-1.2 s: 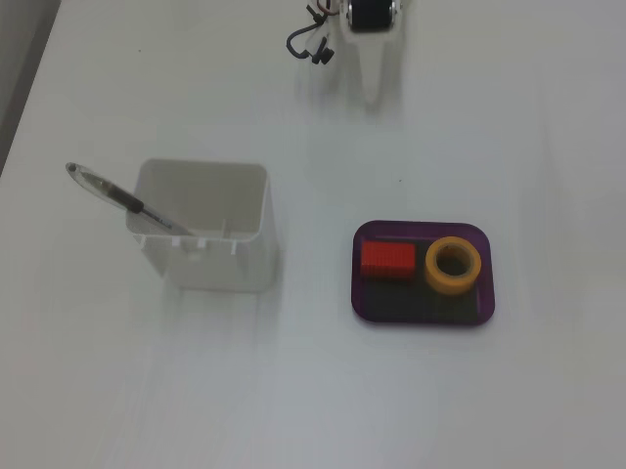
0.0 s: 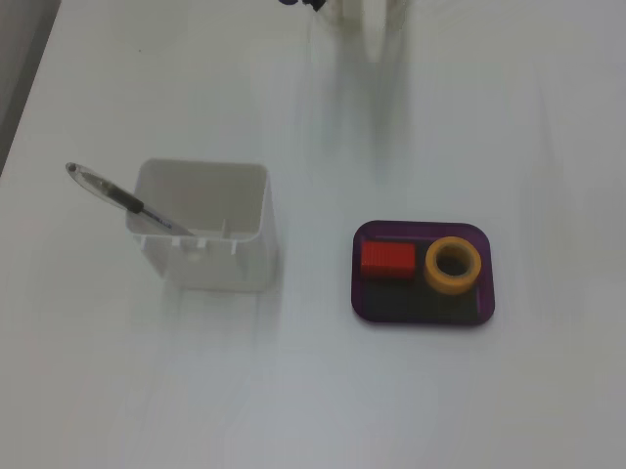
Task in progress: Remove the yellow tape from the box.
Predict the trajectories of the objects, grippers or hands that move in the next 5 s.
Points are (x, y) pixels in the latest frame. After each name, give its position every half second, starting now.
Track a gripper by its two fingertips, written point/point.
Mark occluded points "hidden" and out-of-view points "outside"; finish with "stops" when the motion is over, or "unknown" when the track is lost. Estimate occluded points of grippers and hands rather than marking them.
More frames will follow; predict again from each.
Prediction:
yellow tape roll: (453, 265) (453, 265) (453, 265) (453, 265) (454, 263) (459, 256) (471, 263) (427, 212) (404, 185) (394, 173) (388, 166)
gripper: (376, 80)/(378, 82) (415, 138)/(422, 147) (425, 213)/(432, 224) (457, 223)/(465, 233) (461, 227)/(469, 237) (454, 235)/(463, 245) (465, 241)/(465, 242) (449, 206)/(450, 206) (398, 124)/(399, 125) (387, 140)/(387, 140) (387, 147)/(392, 160)

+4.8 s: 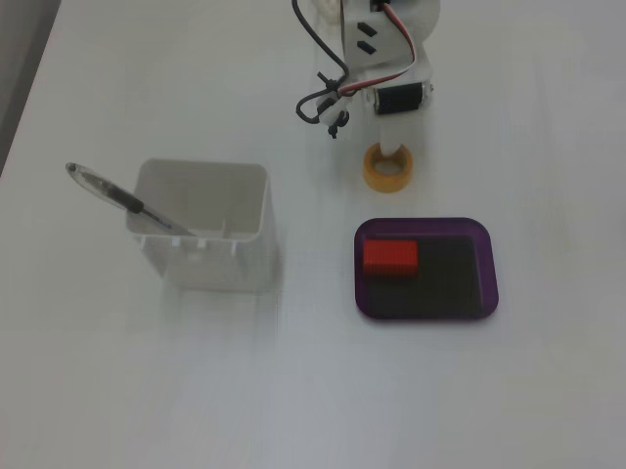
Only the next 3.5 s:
gripper: (387, 146)/(388, 150) (390, 123)/(396, 137) (389, 58)/(395, 64) (355, 93)/(357, 100) (357, 106)/(356, 113) (358, 105)/(357, 105) stops

